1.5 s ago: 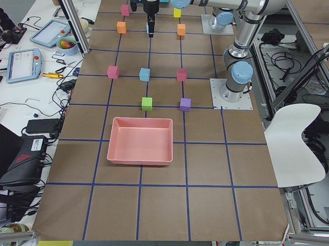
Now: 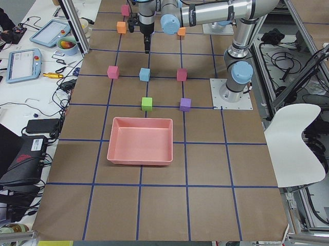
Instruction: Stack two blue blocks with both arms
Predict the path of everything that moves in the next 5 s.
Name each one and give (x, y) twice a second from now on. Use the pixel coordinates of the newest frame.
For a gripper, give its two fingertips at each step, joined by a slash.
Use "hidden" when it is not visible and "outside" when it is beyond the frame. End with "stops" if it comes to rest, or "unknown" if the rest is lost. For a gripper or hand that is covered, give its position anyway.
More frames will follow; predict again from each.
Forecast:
light blue block: (144, 75) (144, 75) (144, 75) (144, 75) (144, 75) (144, 75) (141, 73) (136, 71) (133, 68) (131, 64) (129, 60)
light blue block: hidden (150, 28) (146, 26) (140, 22) (135, 27) (129, 36) (125, 43) (124, 48) stops
right gripper: (147, 53)/(147, 48) (145, 68)/(145, 62) (144, 74)/(144, 69) (144, 77)/(144, 71) (144, 78)/(144, 72) (144, 77)/(144, 72) (141, 76)/(141, 71) (136, 73)/(136, 68) (132, 71)/(133, 66) (130, 67)/(131, 62) (128, 63)/(129, 57)
left gripper: (150, 19)/(150, 14) (150, 25)/(150, 20) (147, 25)/(147, 21) (140, 23)/(141, 19) (135, 29)/(135, 25) (129, 37)/(130, 33) (125, 44)/(126, 40) (124, 50)/(124, 46) (124, 50)/(124, 45) (124, 46)/(124, 41) (124, 42)/(124, 37)

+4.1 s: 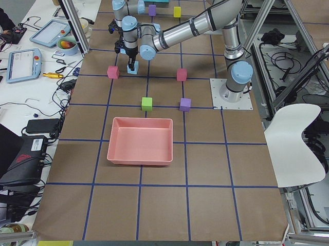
light blue block: (133, 68) (131, 63) (128, 59) (126, 54) (124, 48) (122, 42) stops
right gripper: (132, 70)/(133, 65) (130, 66)/(131, 61) (128, 62)/(128, 57) (126, 57)/(126, 51) (123, 50)/(124, 45) (121, 44)/(122, 39) (122, 44)/(123, 38) (122, 43)/(123, 37) (121, 42)/(122, 36) (130, 33)/(130, 28) (141, 23)/(141, 18)
left gripper: (124, 50)/(124, 45) (124, 46)/(124, 41) (124, 41)/(124, 36) (124, 38)/(124, 32) (123, 35)/(124, 30) (123, 32)/(123, 27) (123, 32)/(123, 27) (123, 31)/(123, 26) (123, 30)/(123, 25) outside outside

